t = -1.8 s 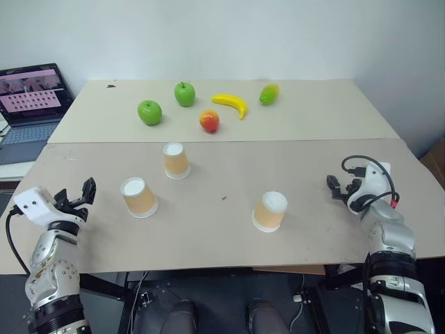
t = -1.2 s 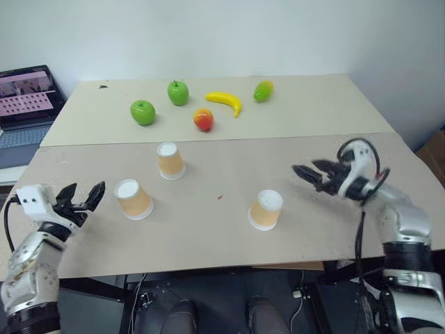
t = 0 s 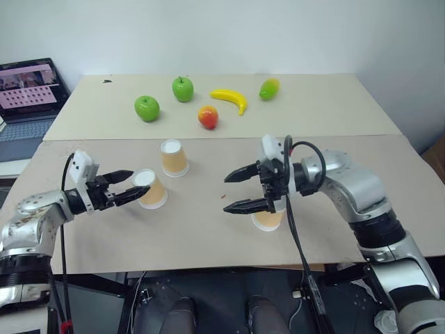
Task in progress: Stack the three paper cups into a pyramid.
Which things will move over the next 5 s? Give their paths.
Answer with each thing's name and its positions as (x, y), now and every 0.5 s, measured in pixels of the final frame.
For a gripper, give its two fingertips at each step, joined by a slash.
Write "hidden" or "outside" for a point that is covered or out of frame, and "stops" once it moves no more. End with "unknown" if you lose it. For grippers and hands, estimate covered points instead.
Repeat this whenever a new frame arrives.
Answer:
brown paper cup: (150, 189) (151, 186) (185, 190) (214, 192) (220, 192) stops
brown paper cup: (175, 158) (175, 158) (176, 158) (176, 158) (175, 158) (177, 157) (180, 157) (182, 156) stops
left gripper: (150, 186)/(133, 172) (152, 182)/(136, 169) (186, 188)/(174, 172) (216, 192)/(208, 173) (222, 198)/(214, 172) (203, 171)/(186, 155) (195, 166)/(171, 161) (194, 163)/(170, 161) (195, 155)/(171, 152) (197, 151)/(172, 148) (193, 145)/(174, 144)
right gripper: (222, 209)/(224, 181) (223, 206)/(225, 178) (224, 203)/(229, 175) (229, 199)/(236, 172) (231, 196)/(239, 170) (229, 195)/(238, 170) (230, 191)/(239, 168) (233, 190)/(243, 166) (235, 190)/(245, 167) stops

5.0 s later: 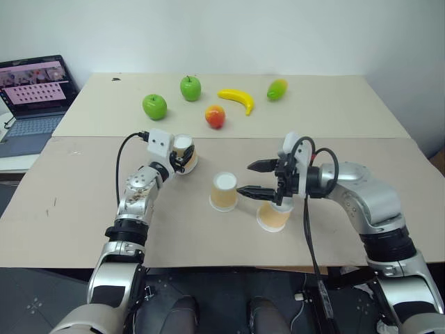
brown paper cup: (184, 154) (187, 172) (191, 190) stops
brown paper cup: (275, 212) (273, 211) (270, 211) (270, 211) (270, 211) (270, 211) (270, 211) (270, 211) (258, 189) (237, 152) (214, 132)
left gripper: (193, 145)/(174, 144) (197, 167)/(179, 158) (201, 188)/(184, 172) (205, 193)/(190, 171) (200, 193)/(191, 169) (193, 192)/(188, 166) (191, 193)/(187, 164) (193, 195)/(189, 165) (191, 192)/(186, 163) (187, 187)/(180, 161) (183, 185)/(175, 160)
right gripper: (236, 189)/(247, 168) (238, 190)/(250, 169) (239, 191)/(252, 171) (243, 189)/(257, 170) (244, 189)/(259, 170) (276, 181)/(292, 161) (285, 189)/(299, 168) (273, 208)/(285, 187) (258, 188)/(270, 166) (238, 148)/(248, 126) (214, 125)/(223, 103)

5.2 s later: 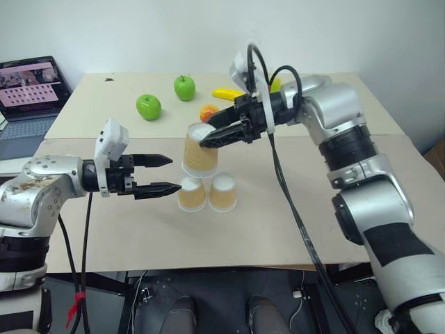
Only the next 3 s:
brown paper cup: (200, 150) (206, 162) (205, 163) (204, 164) (210, 164) stops
left gripper: (182, 186)/(173, 161) (182, 189)/(173, 163) (181, 188)/(172, 161) (181, 187)/(172, 161) (163, 160)/(143, 142) (99, 175)/(69, 181) (89, 182)/(63, 191)
right gripper: (199, 144)/(207, 122) (203, 159)/(207, 137) (203, 162)/(207, 137) (206, 158)/(207, 136) (259, 111)/(272, 94) (316, 160)/(340, 157) (317, 174)/(341, 177)

